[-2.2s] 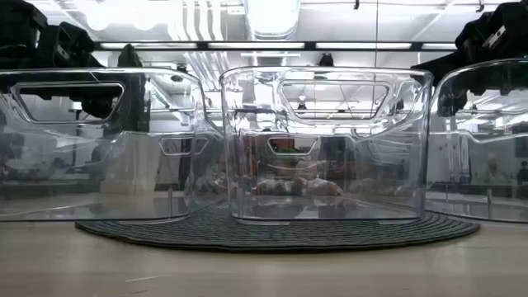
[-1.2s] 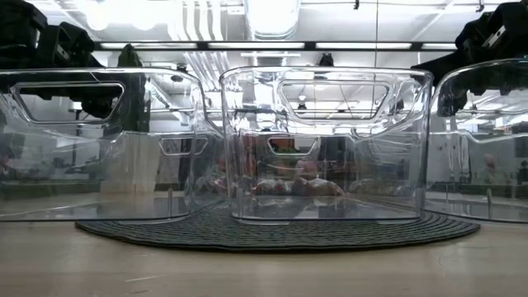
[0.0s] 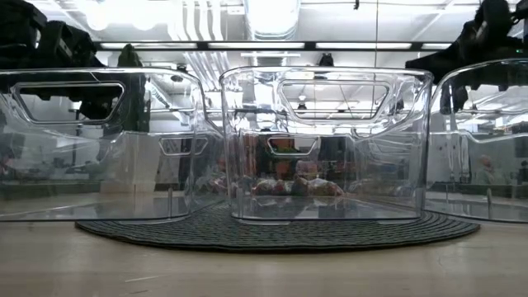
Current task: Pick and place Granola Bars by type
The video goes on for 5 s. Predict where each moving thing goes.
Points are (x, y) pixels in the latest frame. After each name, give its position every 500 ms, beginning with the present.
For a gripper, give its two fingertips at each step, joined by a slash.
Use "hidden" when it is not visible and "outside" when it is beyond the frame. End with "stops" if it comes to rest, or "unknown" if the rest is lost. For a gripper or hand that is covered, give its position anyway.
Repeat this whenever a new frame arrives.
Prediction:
robot's left gripper: (143, 92)/(143, 92) (145, 59)/(145, 59) (134, 2)/(134, 2) outside outside outside outside outside outside outside outside
robot's right gripper: (405, 67)/(405, 67) (406, 56)/(406, 56) (420, 14)/(420, 14) outside outside outside outside outside outside outside (374, 7)/(386, 15)

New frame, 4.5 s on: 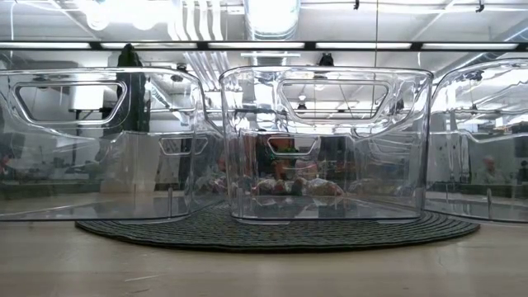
robot's right gripper: outside (372, 9)/(386, 18) (368, 56)/(389, 57) (366, 109)/(386, 110) (371, 131)/(390, 132) (340, 107)/(352, 115) (317, 105)/(332, 116) (313, 153)/(331, 160) (306, 163)/(323, 169) (310, 188)/(327, 191) (315, 188)/(322, 189)

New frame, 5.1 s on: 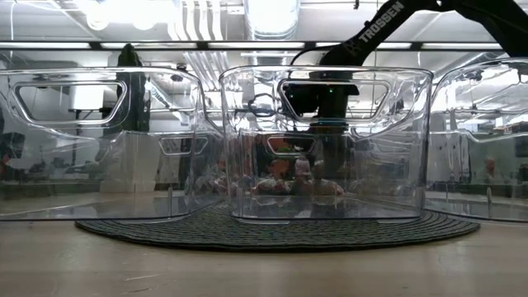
blue and red granola bar: (323, 187) (316, 176) (295, 131) (259, 40) (232, 6) (187, 44) (168, 106) (155, 143) (141, 181) (139, 188) (139, 188)
robot's right gripper: (316, 188)/(320, 189) (315, 181)/(316, 181) (288, 126)/(289, 126) (247, 28)/(247, 29) outside (176, 45)/(176, 46) (170, 102)/(172, 104) (165, 79)/(174, 95) outside outside outside

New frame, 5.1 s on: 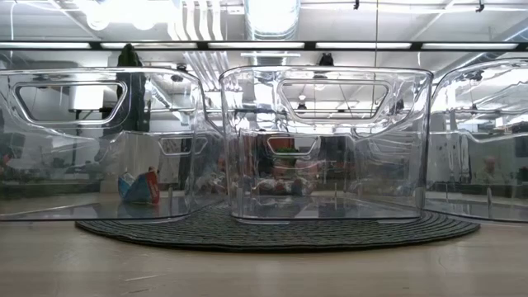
blue and red granola bar: (139, 188) (139, 188) (139, 188) (139, 188) (139, 188) (142, 188) (147, 189) stops
robot's left gripper: outside outside outside outside (252, 5)/outside (253, 40)/(267, 24) (253, 36)/(268, 22) (243, 84)/(260, 75) (246, 114)/(264, 106) (247, 135)/(265, 127) (248, 147)/(266, 138)

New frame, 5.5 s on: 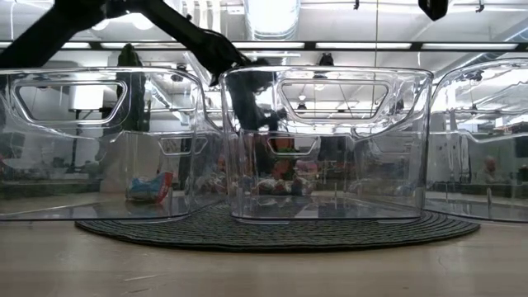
red Chewy granola bar: (261, 186) (261, 186) (261, 186) (261, 186) (261, 186) (261, 186) (259, 177) (251, 133) (243, 89) (229, 64) (187, 112)
robot's left gripper: (257, 162)/(276, 155) (256, 170)/(276, 166) (249, 176)/(268, 173) (247, 183)/(267, 181) (252, 186)/(267, 184) (256, 186)/(265, 185) (260, 184)/(265, 183) (274, 142)/(278, 141) (258, 99)/(262, 97) (232, 44)/(234, 40) (173, 69)/(172, 64)
robot's right gripper: outside outside (380, 1)/(380, 1) (381, 2)/(381, 2) (381, 2)/(381, 2) (381, 1)/(381, 2) (381, 1)/(381, 2) (381, 1)/(381, 2) (381, 1)/(381, 1) (380, 2)/(380, 2) (378, 4)/(378, 4)

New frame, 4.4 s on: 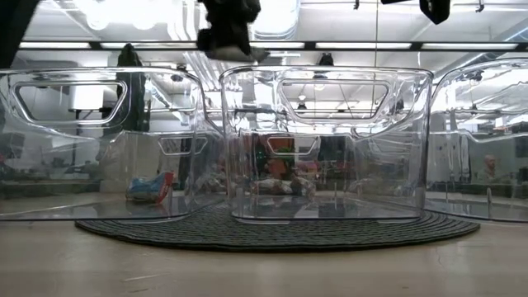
red Chewy granola bar: (237, 54) (196, 102) (154, 150) (129, 180) (127, 181) stops
robot's left gripper: (242, 55)/(244, 51) (176, 56)/(175, 50) (155, 107)/(153, 102) (161, 107)/(157, 93) (196, 44)/(195, 44) outside outside outside outside outside outside
robot's right gripper: (381, 1)/(381, 2) (378, 4)/(378, 4) (376, 7)/(376, 7) (375, 8)/(375, 8) outside outside outside (313, 49)/(313, 49) (310, 92)/(314, 94) (309, 119)/(327, 124) (301, 140)/(326, 149)

